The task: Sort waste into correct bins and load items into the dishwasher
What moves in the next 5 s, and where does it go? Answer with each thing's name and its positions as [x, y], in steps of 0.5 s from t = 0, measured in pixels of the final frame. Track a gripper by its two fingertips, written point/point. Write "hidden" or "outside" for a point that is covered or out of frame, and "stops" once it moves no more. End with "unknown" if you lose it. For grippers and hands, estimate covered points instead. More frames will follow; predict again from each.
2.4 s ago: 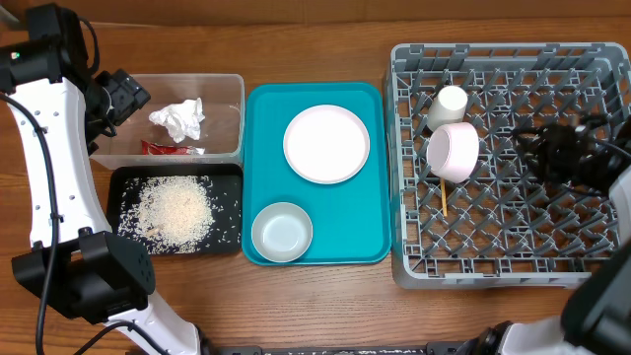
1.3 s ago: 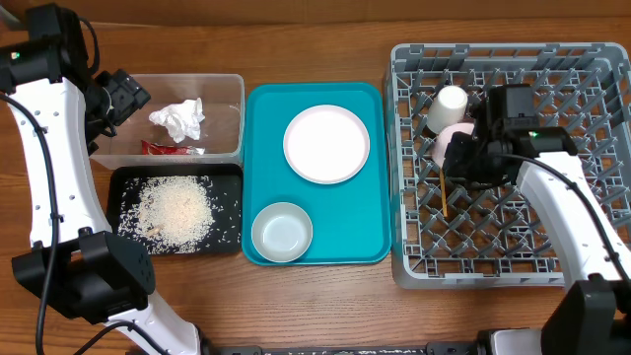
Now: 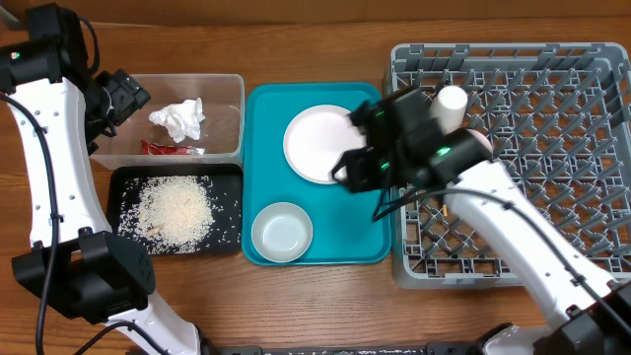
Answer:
grey bowl: [282, 232] [282, 232] [282, 232] [283, 232] [285, 232] [287, 232] [308, 222] [326, 213] [326, 212] [326, 212] hidden
robot's right gripper: [332, 179]/[346, 175] [289, 221]/[308, 210] [253, 265]/[271, 250] [247, 260]/[265, 245] [253, 266]/[270, 252] [275, 265]/[290, 253] [298, 250]/[319, 238] [299, 236]/[321, 228] [299, 233]/[313, 228] [303, 232]/[309, 229] [308, 232]/[309, 232]

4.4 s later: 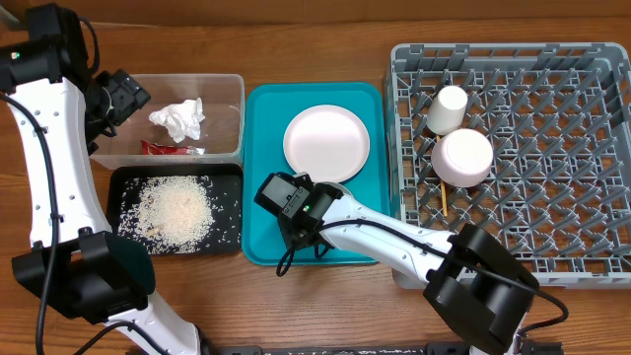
grey bowl: [326, 212] hidden hidden hidden hidden [427, 177] [432, 182] [440, 190] [445, 195] [452, 199] [461, 209]
robot's right gripper: [302, 232]/[309, 229] [307, 232]/[309, 231] [312, 233]/[312, 233] [302, 208]/[302, 208] [371, 169]/[371, 169] [423, 158]/[423, 158] [457, 176]/[457, 176] [453, 182]/[453, 182] [451, 187]/[452, 188] [461, 190]/[462, 196] [498, 181]/[505, 197]

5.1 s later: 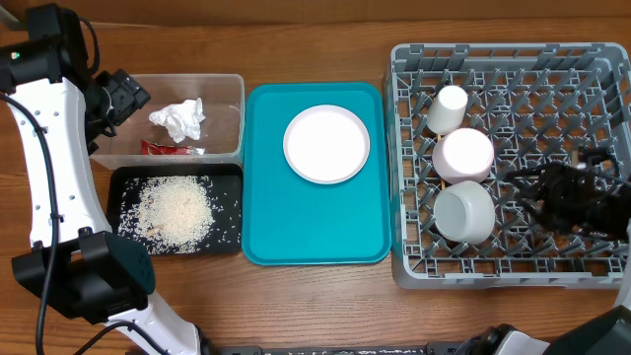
pale pink plate: [326, 144] [326, 144] [326, 144] [326, 144] [326, 144] [326, 144] [326, 144] [326, 144] [322, 152] [313, 170] [305, 185]
robot's right gripper: [504, 177]/[513, 194] [523, 180]/[531, 190] [475, 200]/[484, 204] [464, 218]/[475, 223] [493, 208]/[507, 213] [474, 172]/[495, 181] [389, 159]/[413, 162] [286, 157]/[304, 149] [312, 161]/[312, 161] [284, 213]/[285, 212] [281, 190]/[288, 188]

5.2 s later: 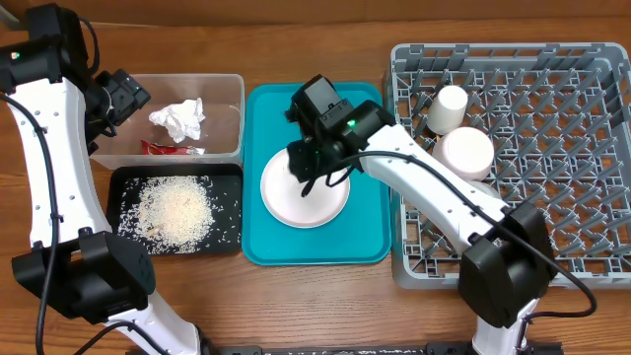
pale pink plate: [305, 185] [305, 185] [305, 185] [298, 189] [314, 185] [406, 106] [427, 104] [441, 106] [431, 120] [426, 124] [424, 120]
robot's right gripper: [294, 170]/[311, 165] [326, 176]/[345, 169] [332, 179]/[351, 172] [337, 179]/[338, 179] [358, 163]/[358, 163] [463, 118]/[463, 118] [497, 120]/[497, 120] [493, 124]/[493, 124] [482, 128]/[483, 128] [474, 129]/[474, 130] [436, 122]/[444, 122]

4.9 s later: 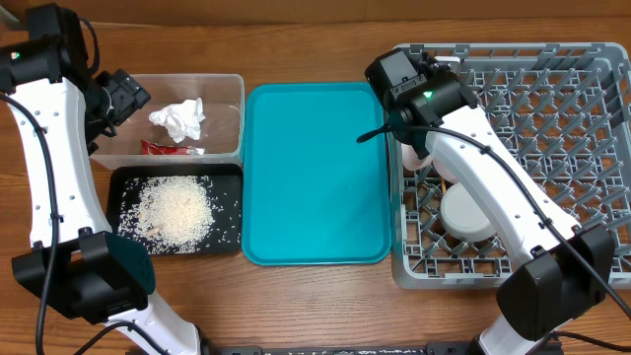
robot's right gripper: [439, 122]/[446, 122] [418, 117]/[449, 117] [421, 118]/[453, 116] [419, 111]/[444, 112] [422, 120]/[473, 128] [420, 121]/[469, 129] [431, 117]/[483, 123] [518, 184]/[589, 178] [544, 295]/[616, 280] [491, 217]/[551, 201] [455, 198]/[505, 188]

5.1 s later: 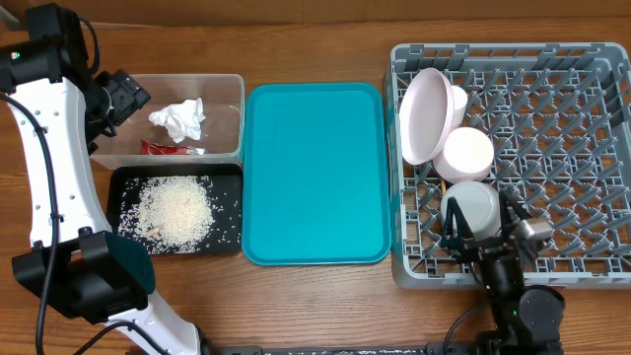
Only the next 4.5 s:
robot's left gripper: [101, 146]/[141, 108] [101, 146]/[141, 108] [101, 146]/[141, 108] [101, 146]/[141, 108] [101, 146]/[141, 108] [101, 136]/[145, 96] [61, 161]/[117, 112] [106, 270]/[159, 232] [128, 228]/[168, 206] [155, 201]/[193, 193]

